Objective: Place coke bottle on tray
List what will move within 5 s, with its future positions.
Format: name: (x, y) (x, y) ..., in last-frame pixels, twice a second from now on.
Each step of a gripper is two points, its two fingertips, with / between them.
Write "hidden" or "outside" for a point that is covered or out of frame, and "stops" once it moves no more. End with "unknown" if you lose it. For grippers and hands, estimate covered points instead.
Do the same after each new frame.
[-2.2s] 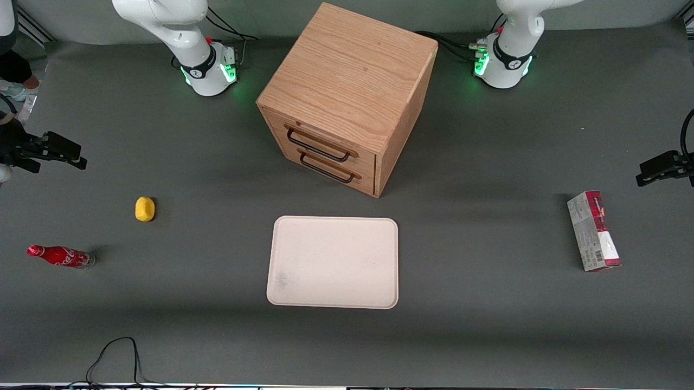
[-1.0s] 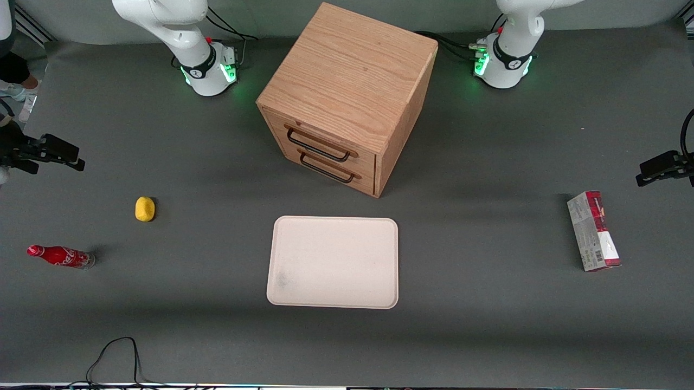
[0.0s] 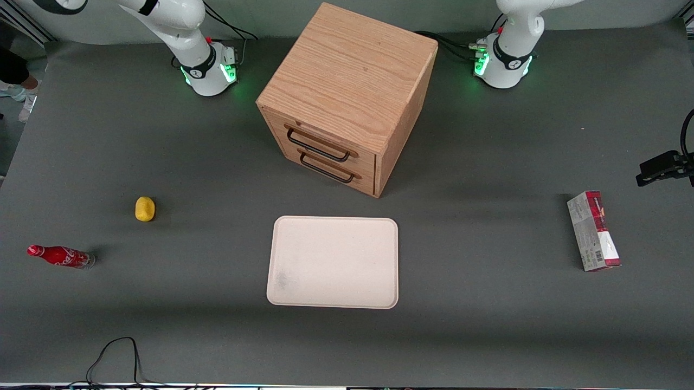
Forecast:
red coke bottle: (63, 257) (63, 257) (63, 257) (63, 257) (63, 257) (64, 257) (60, 258) (29, 243) (25, 228) (50, 220) (109, 216)
gripper: outside outside outside/(1, 239) (0, 247)/(33, 246) (23, 255)/(54, 253) (38, 258)/(56, 256) (41, 258)/(51, 257) outside/(9, 248) outside outside (81, 211)/(97, 205)

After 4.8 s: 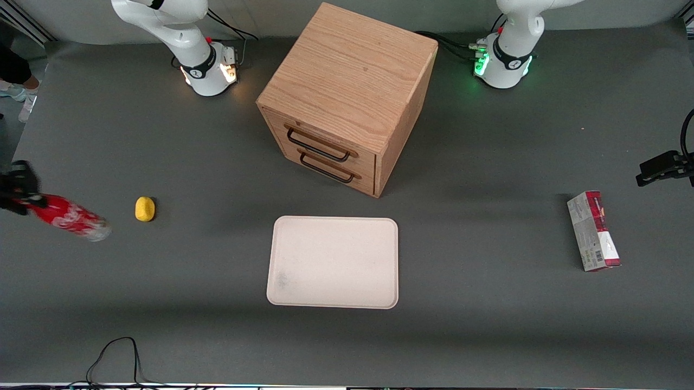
red coke bottle: (66, 216) (185, 218) (252, 212) (264, 236) (274, 257) (279, 265) (281, 269) stops
gripper: (27, 210)/(44, 205) (167, 212)/(182, 206) (240, 200)/(253, 193) (248, 225)/(260, 218) (263, 259)/(274, 252) (272, 271)/(282, 264) (274, 273)/(285, 267) (263, 279)/(293, 261) (231, 246)/(265, 226) (167, 189)/(210, 170) (98, 177)/(142, 165)

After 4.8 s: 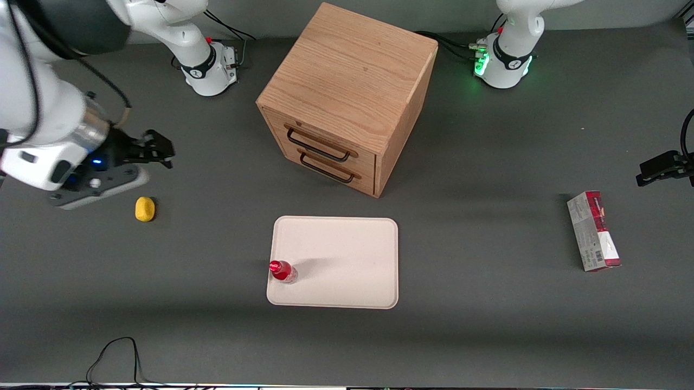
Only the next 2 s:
gripper: (121, 180)/(166, 165) (69, 178)/(113, 170) (47, 175)/(89, 172) (41, 171)/(84, 167) (50, 166)/(94, 161)

